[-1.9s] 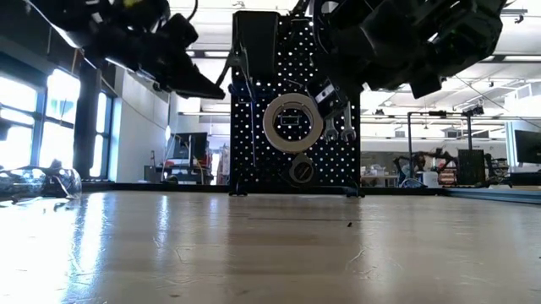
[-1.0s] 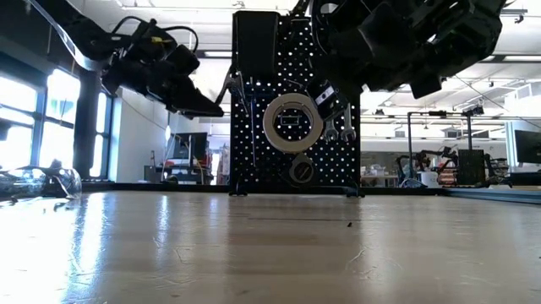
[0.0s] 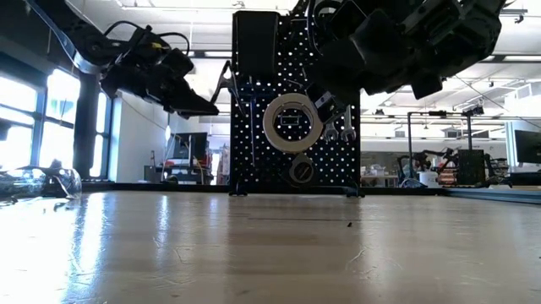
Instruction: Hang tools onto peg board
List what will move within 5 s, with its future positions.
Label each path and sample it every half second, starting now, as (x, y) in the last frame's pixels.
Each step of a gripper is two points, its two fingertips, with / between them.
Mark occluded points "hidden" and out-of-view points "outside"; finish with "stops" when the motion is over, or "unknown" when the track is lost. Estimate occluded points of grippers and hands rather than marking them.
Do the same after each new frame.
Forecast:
black-handled cutting pliers: (227, 86) (236, 93) (236, 93) (235, 94) (233, 96) (232, 99) (232, 104) stops
robot's left gripper: (218, 111)/(216, 109) (227, 118)/(225, 115) (228, 117)/(226, 115) (226, 118)/(225, 116) (224, 115)/(221, 112) (223, 118)/(221, 116) (223, 124)/(222, 122) (219, 132)/(217, 126) (208, 139)/(207, 131) (195, 120)/(194, 109) (183, 128)/(174, 114)
robot's right gripper: (324, 54)/(310, 70) (317, 58)/(304, 73) (320, 58)/(306, 74) (320, 59)/(307, 74) (322, 65)/(309, 80) (322, 65)/(309, 80) (322, 65)/(309, 80) (322, 65)/(309, 80) (337, 91)/(324, 106) (429, 155)/(411, 172) outside

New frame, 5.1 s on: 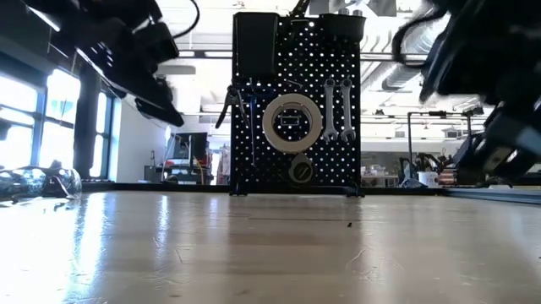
hex key set in grey holder: hidden hidden hidden hidden hidden hidden (518, 207) (502, 208) (499, 209) (496, 209) (491, 207)
robot's left gripper: (182, 123)/(170, 108) (119, 131)/(87, 109) (101, 131)/(60, 112) (107, 176)/(61, 172) (119, 190)/(62, 189) (127, 180)/(66, 179) (131, 175)/(72, 171) (159, 160)/(115, 151) (171, 155)/(134, 144) (170, 156)/(131, 144) (173, 153)/(135, 139)
robot's right gripper: outside outside outside outside outside outside (539, 218)/(539, 218) (477, 157)/(477, 157) (508, 125)/(498, 145) (508, 215)/(502, 208) (488, 221)/(489, 217)

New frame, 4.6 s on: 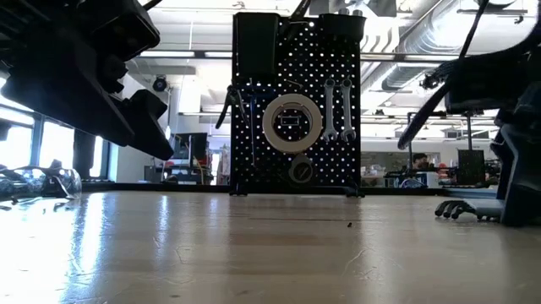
hex key set in grey holder: (495, 209) (490, 207) (485, 204) (482, 205) (482, 209) (482, 209) (479, 210) (472, 211) (468, 209) (462, 207) (451, 205)
robot's left gripper: (170, 156)/(131, 144) (183, 142)/(149, 125) (225, 111)/(211, 91) (312, 163)/(313, 146) (394, 203)/(412, 176) (390, 208)/(415, 194) (390, 205)/(413, 190) (396, 204)/(416, 186) (396, 205)/(415, 188) (395, 204)/(415, 188) (392, 202)/(412, 190)
robot's right gripper: (507, 230)/(499, 221) (482, 206)/(482, 204) (473, 190)/(473, 190) (473, 189)/(473, 189) (470, 183)/(470, 183) (484, 180)/(473, 177) (482, 239)/(473, 219) (453, 217)/(453, 216) (447, 200)/(447, 199) (470, 177)/(467, 167) (472, 216)/(479, 209)

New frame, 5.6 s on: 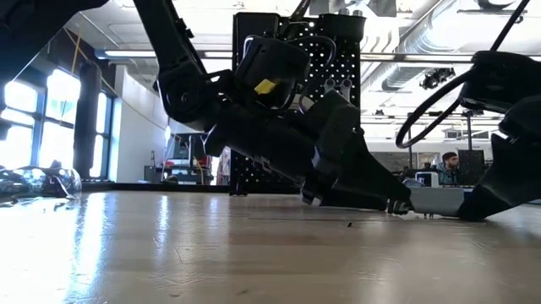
hex key set in grey holder: (437, 203) (411, 198) (402, 187) (374, 145) hidden hidden (249, 6) (250, 8) hidden hidden hidden
robot's left gripper: (385, 213)/(406, 205) (402, 209)/(421, 197) (412, 209)/(413, 207) (370, 165)/(371, 163) (266, 24)/(266, 23) outside (245, 6)/(245, 6) (243, 17)/(244, 17) (244, 16)/(246, 16) outside outside
robot's right gripper: (461, 227)/(464, 224) (437, 218)/(439, 216) (434, 217)/(436, 215) (432, 164)/(435, 159) (416, 94)/(424, 92) (401, 85)/(412, 86) (395, 80)/(406, 83) (395, 85)/(406, 88) (395, 89)/(406, 93) (395, 89)/(406, 93) (379, 78)/(390, 79)

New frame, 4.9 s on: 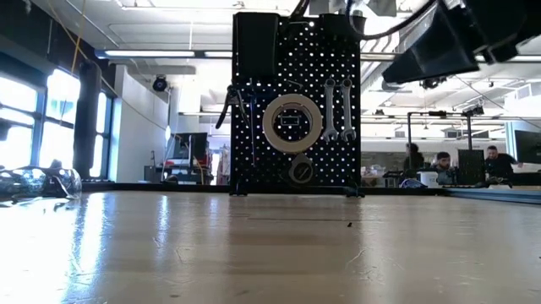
clear safety glasses: (38, 183) (38, 183) (38, 183) (86, 182) (135, 181) (168, 182) (178, 186) stops
long red tool: hidden hidden hidden hidden hidden hidden hidden hidden (46, 200) (126, 170) (174, 126)
robot's left gripper: outside (121, 69)/(117, 65) (57, 132)/(61, 133) (56, 176)/(65, 177) (137, 164)/(137, 162) (178, 156)/(174, 144) outside outside (77, 225)/(65, 236) (176, 185)/(174, 188) (228, 108)/(227, 111)
robot's right gripper: (385, 78)/(396, 79) (375, 93)/(383, 93) (376, 100)/(383, 97) (375, 100)/(382, 99) (373, 99)/(381, 98) (371, 98)/(379, 98) (371, 98)/(378, 96) (371, 97)/(378, 95) (370, 98)/(377, 95) (372, 103)/(380, 106) (342, 85)/(354, 90)

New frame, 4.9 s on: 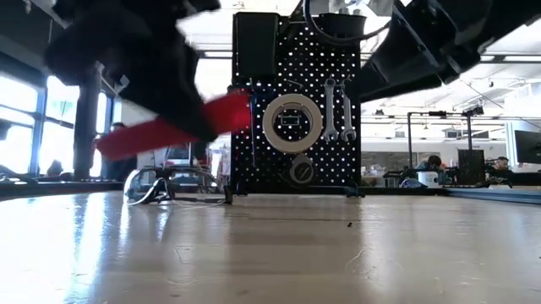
long red tool: (174, 126) hidden hidden hidden (253, 4) (255, 10) hidden hidden hidden hidden hidden
robot's left gripper: (217, 137)/(215, 140) outside outside outside outside outside outside outside outside (179, 60)/(170, 50) (127, 148)/(113, 142)
robot's right gripper: (349, 94)/(359, 99) (333, 83)/(345, 86) (328, 91)/(340, 92) (323, 95)/(336, 96) (321, 102)/(334, 102) (325, 106)/(337, 105) (325, 107)/(337, 106) (326, 107)/(338, 106) (321, 104)/(332, 102) (245, 117)/(256, 117) (214, 153)/(224, 151)

